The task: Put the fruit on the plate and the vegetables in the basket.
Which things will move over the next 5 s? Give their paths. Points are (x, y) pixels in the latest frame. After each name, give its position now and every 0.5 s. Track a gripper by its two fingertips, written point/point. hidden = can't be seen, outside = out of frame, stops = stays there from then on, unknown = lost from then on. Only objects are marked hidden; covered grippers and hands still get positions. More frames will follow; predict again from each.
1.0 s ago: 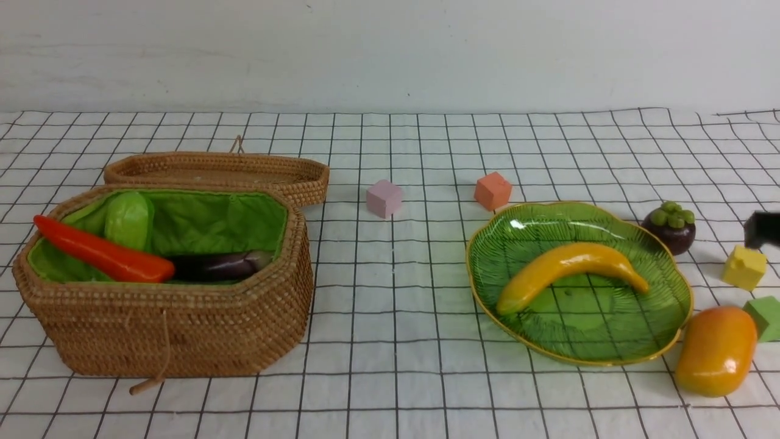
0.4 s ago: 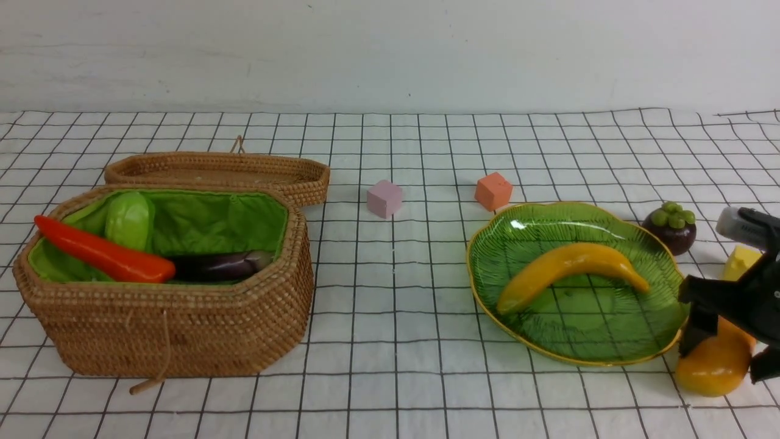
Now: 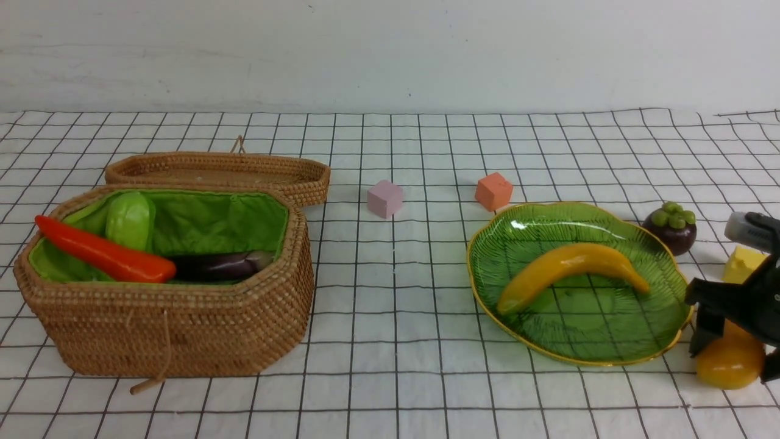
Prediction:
orange mango: (730, 350) (746, 362) (680, 254) (656, 268) (631, 282) (613, 299) (613, 299) (613, 299) (613, 299) (613, 299) (618, 307)
purple mangosteen: (669, 229) (669, 229) hidden hidden hidden (669, 229) (676, 233) (681, 210) (607, 185) (564, 222) (573, 260)
yellow banana: (569, 267) (569, 267) (569, 267) (567, 266) (566, 265) (564, 265) (564, 265) (564, 265) (564, 265) (564, 265) (556, 258)
robot's right gripper: (693, 350)/(759, 372) (702, 370)/(762, 389) (634, 274)/(690, 292) (588, 285)/(649, 298) (637, 196)/(694, 192) (678, 200)/(730, 212) (645, 224)/(697, 236) (641, 223)/(686, 232) (587, 149)/(633, 158) (523, 233)/(567, 228) (540, 162)/(588, 158)

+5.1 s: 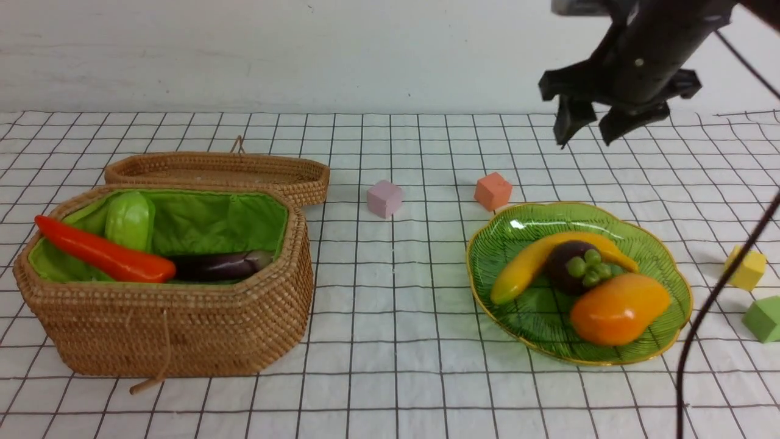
robot's right gripper: (554, 141)/(597, 139) (672, 195)/(683, 194) outside outside outside outside outside stops

